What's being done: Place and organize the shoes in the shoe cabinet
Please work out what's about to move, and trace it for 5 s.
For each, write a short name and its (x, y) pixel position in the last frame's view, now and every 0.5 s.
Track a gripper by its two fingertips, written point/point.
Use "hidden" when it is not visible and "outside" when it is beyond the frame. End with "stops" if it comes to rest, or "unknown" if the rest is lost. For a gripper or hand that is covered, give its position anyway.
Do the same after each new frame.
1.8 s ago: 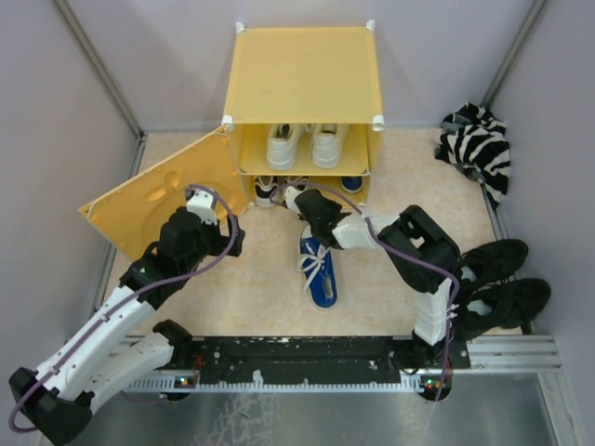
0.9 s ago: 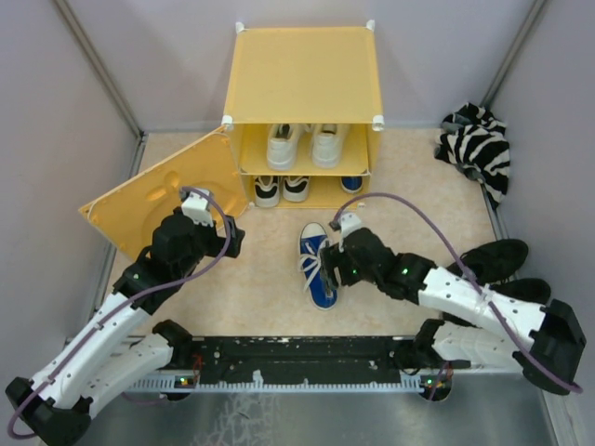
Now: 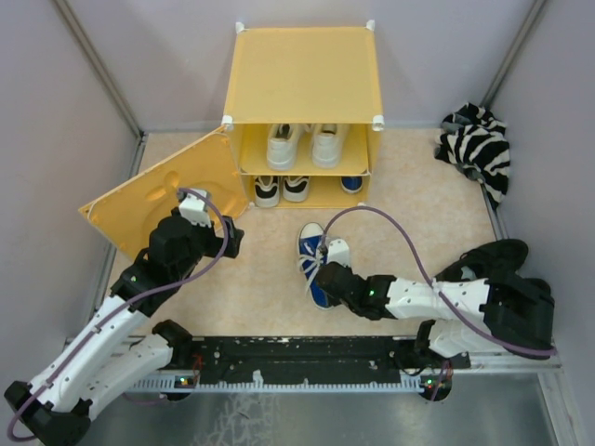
blue sneaker with white laces: (316, 266) (323, 262) (335, 238) (332, 237) (332, 246) (333, 248) (333, 247) (333, 247) (330, 248) (330, 234) (330, 217)
robot's right gripper: (325, 288)/(329, 287) (337, 271)/(338, 271) (347, 240)/(348, 240) (348, 238)/(349, 238) (327, 229)/(341, 229) (316, 244)/(343, 243) (332, 276)/(358, 277) (327, 274)/(346, 275) (344, 270)/(346, 270) (346, 246)/(347, 247) (346, 232)/(347, 232)

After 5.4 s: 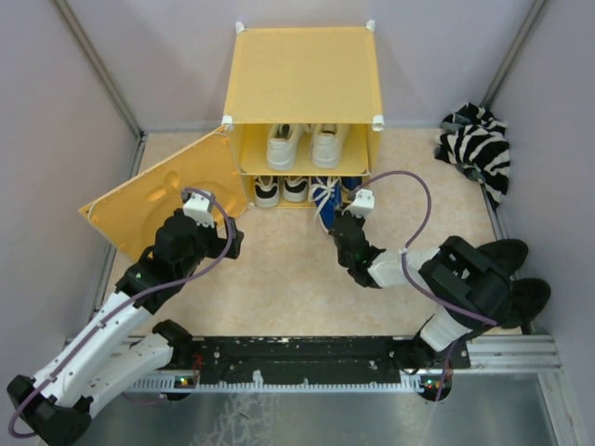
blue sneaker with white laces: (327, 197) (325, 189) (324, 186) (324, 184) (324, 181) stops
robot's left gripper: (210, 228)/(242, 233) (210, 228)/(242, 233) (210, 228)/(242, 233) (210, 228)/(242, 234) (210, 228)/(242, 234) (209, 228)/(241, 234) (209, 228)/(241, 233) (209, 228)/(241, 233) (214, 223)/(245, 231) (188, 148)/(226, 165) (142, 138)/(187, 133)
robot's right gripper: (339, 209)/(341, 209) (334, 202)/(336, 202) (333, 195)/(335, 195) (336, 190)/(337, 190) (331, 174)/(332, 175) (331, 175)/(332, 175) (320, 174)/(336, 180) (321, 183)/(339, 187) (342, 212)/(361, 217) (360, 234)/(384, 237) (362, 249)/(389, 248)

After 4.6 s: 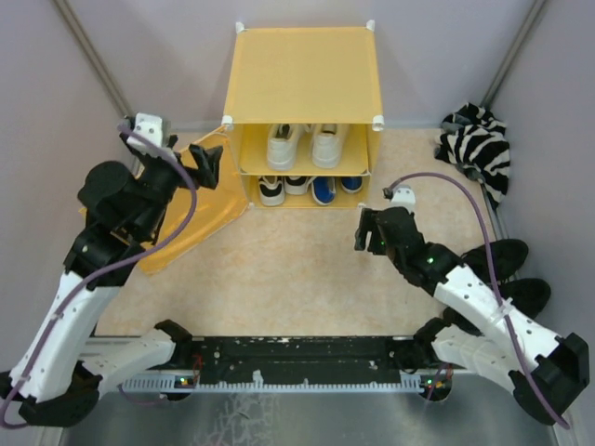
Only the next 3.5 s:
yellow cabinet door: (171, 201) (171, 201) (175, 205) (190, 220) (243, 214) (295, 194) (304, 168) (304, 167)
robot's left gripper: (178, 136)/(220, 145) (134, 140)/(178, 134) (141, 151)/(181, 145) (178, 165)/(213, 164) (214, 171)/(236, 183) (242, 214)/(258, 218) (283, 201)/(304, 205) (292, 186)/(315, 190)
robot's right gripper: (357, 233)/(383, 234) (364, 252)/(390, 250) (363, 255)/(389, 253) (363, 243)/(389, 240) (367, 232)/(394, 230) (382, 208)/(413, 207) (371, 211)/(402, 208) (342, 236)/(373, 231)

